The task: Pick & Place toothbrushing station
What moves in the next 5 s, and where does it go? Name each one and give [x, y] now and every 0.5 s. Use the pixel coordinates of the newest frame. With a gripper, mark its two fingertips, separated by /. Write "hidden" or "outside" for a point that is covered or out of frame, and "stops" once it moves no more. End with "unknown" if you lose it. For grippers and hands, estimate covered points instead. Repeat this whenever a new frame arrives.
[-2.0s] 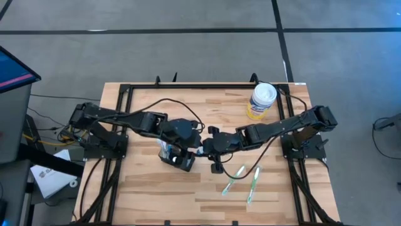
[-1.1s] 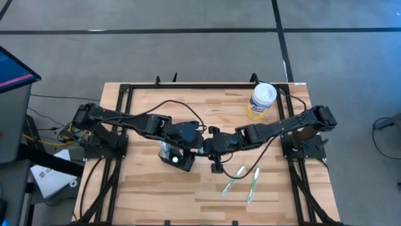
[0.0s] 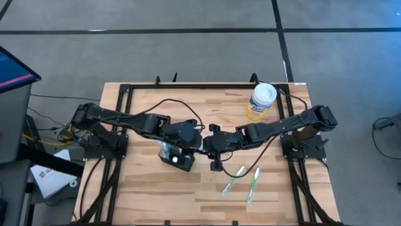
small blue mouthwash bottle with white cap: [201, 148] [197, 146] [182, 137] [173, 138] [170, 145] [169, 149] [168, 149] [165, 153] stops
robot's left gripper: [202, 145]/[202, 149] [198, 143]/[197, 148] [184, 135]/[184, 139] [173, 136]/[173, 140] [171, 144]/[171, 148] [169, 146]/[170, 150] [168, 146]/[169, 150] [165, 150]/[166, 154] stops

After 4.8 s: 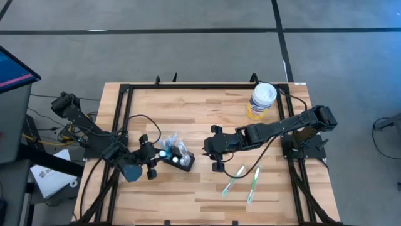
robot's left gripper: [166, 151]/[167, 155] [166, 152]/[167, 156] [168, 152]/[169, 156] [169, 152]/[170, 155] [169, 152]/[170, 155] [171, 151]/[172, 155] [171, 153]/[172, 157] stops

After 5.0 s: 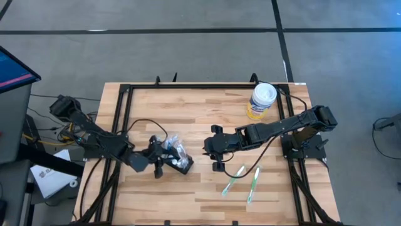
robot's left gripper: [173, 153]/[174, 157] [172, 150]/[173, 155] [169, 145]/[169, 150] [168, 138]/[169, 143] [173, 132]/[173, 138] stops
robot's right gripper: [203, 154]/[203, 149] [203, 154]/[203, 149] [204, 154]/[204, 149] [215, 160]/[215, 156] [228, 170]/[228, 166] [230, 184]/[230, 180] [227, 190]/[226, 186] [230, 191]/[229, 187] [229, 189]/[228, 185] [226, 185]/[225, 183] [220, 182]/[220, 182]

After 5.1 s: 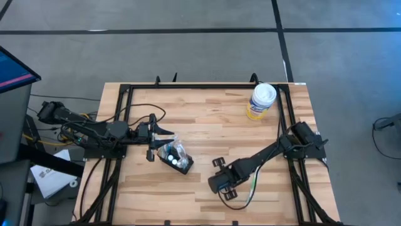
wrapped green and white toothbrush: hidden [212, 168] [201, 162] [197, 156] [204, 151] [215, 146] [205, 149] [195, 153] [193, 153] [192, 154] [188, 155]
robot's right gripper: [218, 180]/[218, 180] [208, 171]/[208, 171] [194, 163]/[194, 163] [189, 157]/[189, 157] [206, 145]/[206, 145] [209, 145]/[209, 145] [199, 144]/[199, 144] [191, 152]/[191, 152] [188, 153]/[188, 153] [189, 155]/[189, 155] [188, 156]/[188, 156]

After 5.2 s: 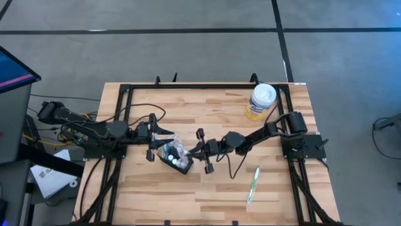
robot's right gripper: [184, 155]/[184, 155] [185, 155]/[185, 155] [184, 152]/[184, 152] [184, 150]/[184, 150] [185, 151]/[185, 151] [183, 151]/[183, 151] [185, 153]/[185, 153] [185, 154]/[185, 154] [186, 155]/[185, 155] [190, 155]/[189, 150] [206, 152]/[205, 147]

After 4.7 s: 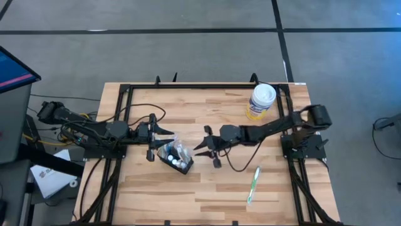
wrapped green and white toothbrush: [254, 185] [254, 185] [254, 185] [254, 185] [254, 185] [251, 184] [249, 183] [246, 182] [241, 178] [233, 176] [222, 176]
robot's right gripper: [195, 154]/[194, 150] [212, 153]/[211, 149] [230, 166]/[230, 162] [245, 180]/[243, 176] [253, 183]/[251, 180] [256, 187]/[254, 184] [253, 186]/[251, 183] [246, 182]/[246, 182] [240, 178]/[240, 178] [232, 176]/[232, 176] [221, 174]/[221, 174]

